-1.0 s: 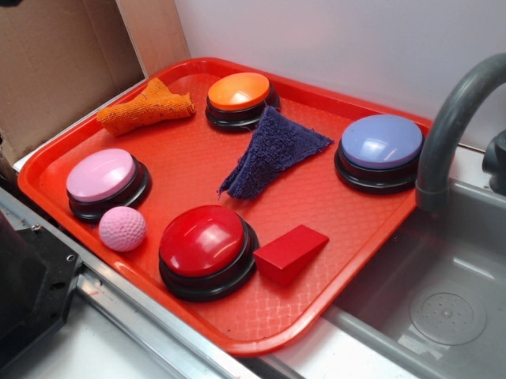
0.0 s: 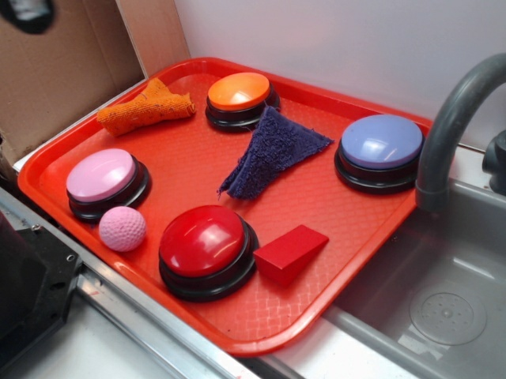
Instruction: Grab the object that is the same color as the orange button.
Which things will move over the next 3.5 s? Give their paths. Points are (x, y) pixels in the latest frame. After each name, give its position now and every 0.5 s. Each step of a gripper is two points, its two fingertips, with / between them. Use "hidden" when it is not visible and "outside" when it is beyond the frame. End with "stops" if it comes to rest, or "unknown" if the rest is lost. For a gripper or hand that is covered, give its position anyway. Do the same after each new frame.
orange cloth: (147, 108) (147, 108) (147, 108) (147, 108) (147, 109) (147, 112) (147, 92) (147, 71)
robot's right gripper: (9, 10)/(40, 25) (103, 11)/(117, 35) (143, 66)/(152, 89) (106, 86)/(118, 108) (116, 105)/(128, 124) (142, 124)/(147, 136) (144, 131)/(149, 139) (134, 80)/(141, 88)

